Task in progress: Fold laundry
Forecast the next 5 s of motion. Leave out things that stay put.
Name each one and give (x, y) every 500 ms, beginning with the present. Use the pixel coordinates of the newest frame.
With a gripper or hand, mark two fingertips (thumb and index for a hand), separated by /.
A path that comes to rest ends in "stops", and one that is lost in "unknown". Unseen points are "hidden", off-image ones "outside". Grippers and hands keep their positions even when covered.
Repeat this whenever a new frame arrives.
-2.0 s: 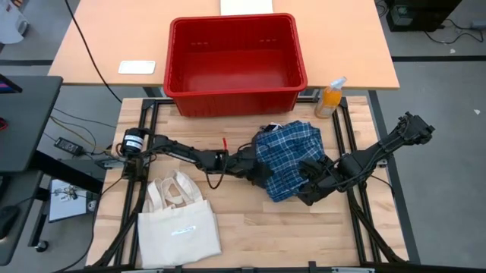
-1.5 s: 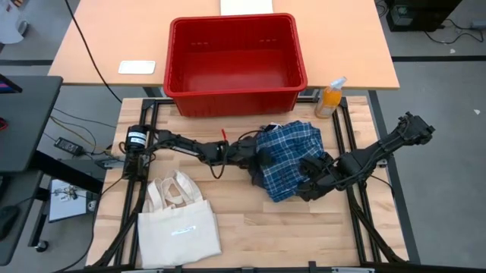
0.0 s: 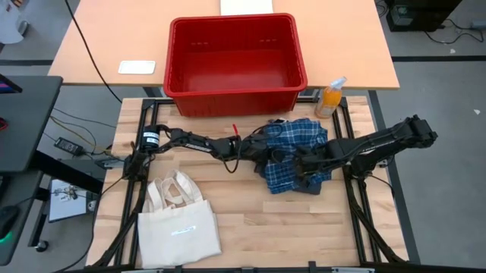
blue plaid shorts: (296, 155) (296, 155) (295, 147) (287, 109) (268, 57) (251, 49) (239, 67) (236, 67) stops
hand on the left: outside outside outside outside outside (239, 238)/(233, 222) (228, 228)/(225, 217) (223, 241)/(218, 230) (219, 253)/(211, 244) outside outside
robot's left gripper: (283, 156)/(285, 156) (289, 159)/(289, 159) (290, 142)/(290, 142) (291, 96)/(291, 96) (257, 32)/(257, 32) (246, 22)/(246, 22) (230, 63)/(232, 61) (215, 55)/(226, 54) (219, 37)/(232, 43) (258, 116)/(259, 125) (252, 157)/(256, 159)
robot's right gripper: (297, 176)/(306, 163) (310, 154)/(322, 141) (320, 142)/(333, 133) (320, 136)/(334, 128) (316, 131)/(331, 125) (301, 121)/(314, 110) (292, 113)/(305, 103) (295, 106)/(309, 98) (294, 104)/(307, 96) (295, 115)/(306, 106) (291, 150)/(300, 142)

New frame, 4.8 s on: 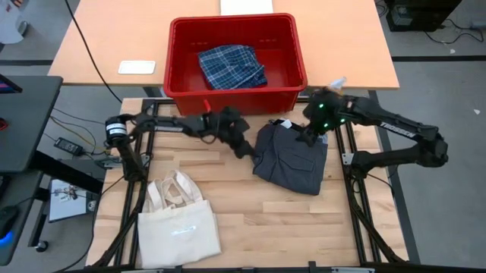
dark gray shorts: (290, 158) (290, 158) (290, 158) (289, 158) (289, 158) (289, 157) (295, 149) stops
robot's left gripper: (254, 149)/(256, 153) (251, 176)/(254, 179) (253, 174)/(258, 179) (253, 171)/(254, 183) (256, 168)/(257, 177) (267, 166)/(267, 166) (275, 136)/(275, 136) (276, 133)/(276, 133) (276, 135)/(276, 135) (276, 135)/(276, 135) (277, 143)/(277, 143)
robot's right gripper: (295, 140)/(303, 131) (293, 155)/(304, 147) (293, 171)/(305, 163) (294, 175)/(306, 167) (291, 177)/(302, 170) (288, 177)/(297, 168) (291, 167)/(296, 154) (277, 165)/(287, 149) (285, 175)/(295, 167) (279, 174)/(279, 183) (286, 161)/(280, 172)

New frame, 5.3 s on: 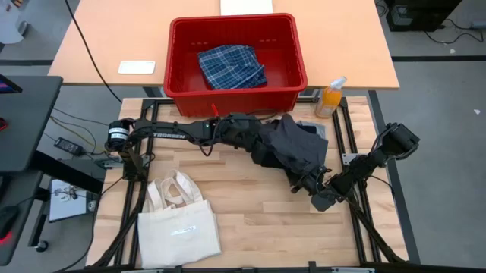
dark gray shorts: (295, 147) (287, 149) (279, 152) (272, 152) (266, 151) (262, 149) (258, 151) (253, 145) (247, 112) (241, 75) (240, 71)
folded black garment: (286, 147) (278, 150) (270, 153) (263, 155) (257, 156) (252, 156) stops
light gray t-shirt: (293, 144) (282, 145) (271, 145) (262, 146) (254, 147) (248, 147) (245, 148) stops
robot's left gripper: (275, 147)/(275, 147) (261, 170)/(261, 170) (262, 176)/(262, 176) (267, 165)/(267, 165) (270, 156)/(270, 156) (262, 175)/(262, 175) (260, 164)/(260, 166) (249, 148)/(248, 153) (243, 116)/(241, 122) (230, 99)/(229, 105) (227, 99)/(226, 104)
robot's right gripper: (289, 157)/(284, 166) (297, 149)/(292, 157) (284, 155)/(280, 165) (276, 163)/(274, 175) (278, 153)/(275, 165) (276, 147)/(276, 154) (270, 144)/(270, 145) (264, 135)/(264, 135) (256, 102)/(256, 102) (240, 59)/(240, 59) (228, 39)/(228, 39)

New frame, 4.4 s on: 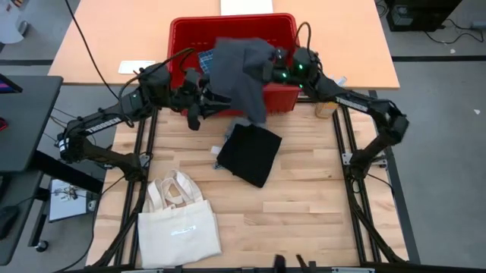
dark gray shorts: (241, 76) (240, 71) (239, 67) (239, 65) (242, 65) (245, 66) stops
hand on the right: outside outside outside (257, 225)/(274, 220) (267, 232)/(287, 227) (277, 240)/(300, 233) outside outside outside outside outside
robot's left gripper: (231, 99)/(230, 106) (227, 99)/(226, 105) (227, 97)/(227, 102) (226, 96)/(227, 101) (226, 94)/(227, 99) (226, 95)/(226, 100) (224, 96)/(225, 101) (223, 128)/(225, 134) (232, 150)/(234, 153) (235, 156)/(238, 159) (236, 159)/(239, 162)
robot's right gripper: (244, 69)/(244, 69) (228, 41)/(228, 41) (232, 38)/(233, 39) (243, 55)/(244, 56) (244, 59)/(249, 60) (257, 51)/(269, 50) (261, 66)/(271, 60) (270, 117)/(275, 111) (274, 148)/(282, 142) (273, 138)/(282, 137) (266, 139)/(273, 138)

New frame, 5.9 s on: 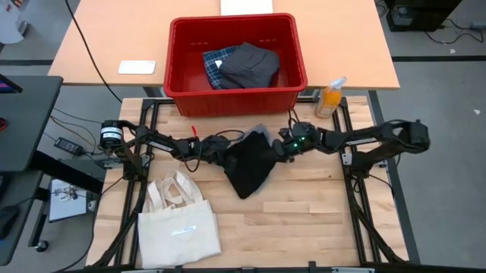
folded black garment: (249, 164) (253, 165) (244, 168) (243, 171) (244, 172) (246, 169) (246, 144) (242, 92) (241, 62) (242, 66) (247, 66)
light gray t-shirt: (251, 159) (253, 162) (251, 170) (251, 170) (252, 169) stops
hand on the right: outside outside outside outside outside outside outside outside outside (269, 240)/(286, 234) (279, 238)/(299, 232)
robot's left gripper: (238, 160)/(241, 163) (239, 160)/(242, 162) (240, 159)/(243, 162) (241, 159)/(244, 161) (242, 163)/(245, 166) (242, 157)/(244, 160) (231, 130)/(232, 135) (226, 127)/(227, 132) stops
robot's right gripper: (261, 157)/(266, 161) (269, 162)/(278, 165) (252, 160)/(257, 167) (252, 174)/(261, 178) (255, 173)/(262, 178) (255, 173)/(256, 173) (257, 137)/(257, 138) (249, 76)/(249, 77) (245, 23)/(245, 23) (247, 70)/(248, 71) (260, 55)/(262, 56)

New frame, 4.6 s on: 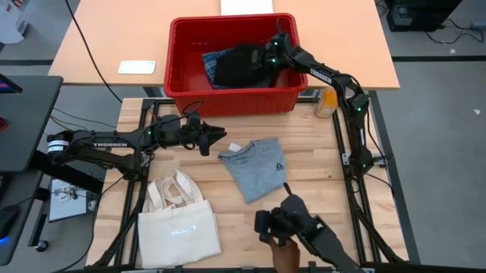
folded black garment: (242, 67) (248, 65) (253, 65) stops
hand on the right: (269, 240)/(286, 234) (282, 237)/(302, 231) (296, 237)/(320, 232) outside outside outside outside outside outside outside outside
robot's left gripper: (225, 129)/(227, 133) (225, 129)/(227, 133) (225, 129)/(227, 133) (224, 132)/(226, 136) (229, 158)/(231, 163) (236, 177)/(238, 182) (252, 172)/(253, 179) (269, 175)/(274, 189) (262, 166)/(271, 181) (275, 175)/(282, 191) (268, 172)/(274, 188)
robot's right gripper: (249, 69)/(250, 70) (262, 54)/(265, 55) (273, 44)/(285, 45) (267, 54)/(269, 54) (273, 123)/(276, 118) (271, 154)/(273, 145) (283, 161)/(290, 155) (304, 158)/(312, 153) stops

